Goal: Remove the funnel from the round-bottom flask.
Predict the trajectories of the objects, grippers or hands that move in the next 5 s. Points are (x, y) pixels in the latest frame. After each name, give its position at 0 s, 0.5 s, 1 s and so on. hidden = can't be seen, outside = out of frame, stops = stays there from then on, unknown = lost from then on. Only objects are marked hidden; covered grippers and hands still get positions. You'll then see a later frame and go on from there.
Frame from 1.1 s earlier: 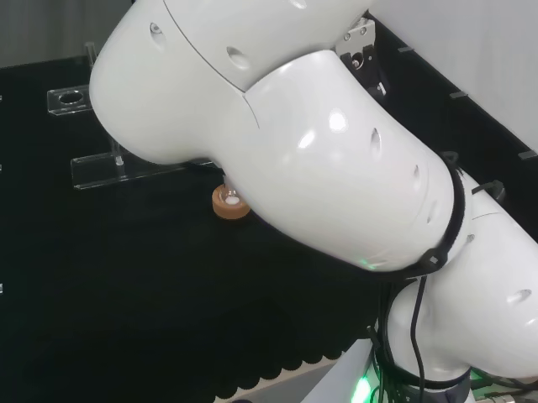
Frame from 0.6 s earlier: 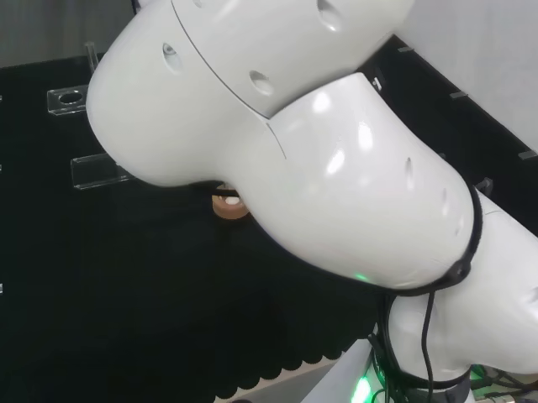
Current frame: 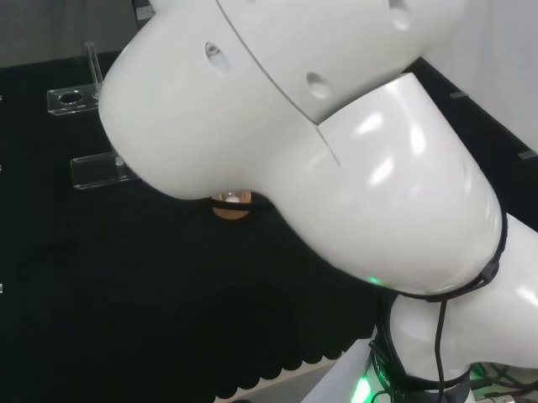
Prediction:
robot's hand: (242, 94) (211, 116) (202, 134) (207, 142) (211, 145) (210, 150) (208, 151) (208, 151) (217, 154) (218, 152) (218, 141)

